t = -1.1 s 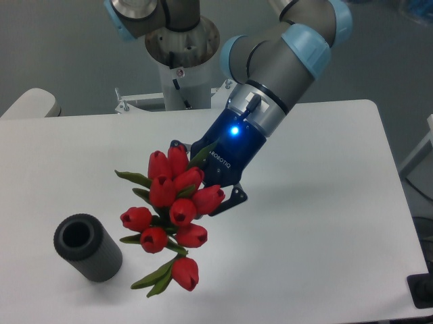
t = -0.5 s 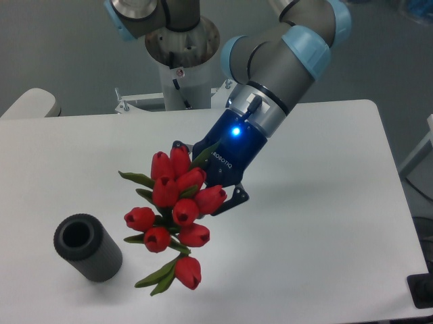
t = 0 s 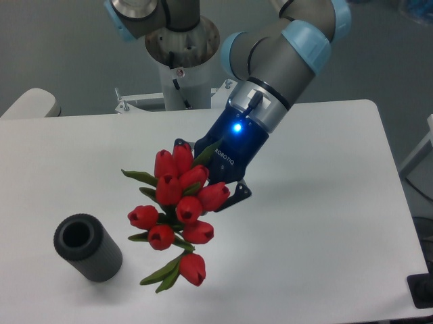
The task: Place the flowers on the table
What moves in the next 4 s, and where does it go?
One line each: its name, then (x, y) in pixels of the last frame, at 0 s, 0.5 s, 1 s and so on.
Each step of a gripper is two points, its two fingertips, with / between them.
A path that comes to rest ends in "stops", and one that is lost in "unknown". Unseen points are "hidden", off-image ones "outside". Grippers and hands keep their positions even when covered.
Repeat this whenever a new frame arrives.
red tulip bouquet: (181, 212) (197, 211) (213, 210) (229, 209) (236, 219) (240, 225) stops
gripper: (181, 226)/(164, 212) (204, 217)/(189, 207) (233, 201)/(219, 195) (246, 200)/(235, 194) (255, 213)/(246, 206) (257, 223)/(245, 214) (275, 233)/(251, 210) (289, 245)/(260, 218) (293, 249)/(266, 217)

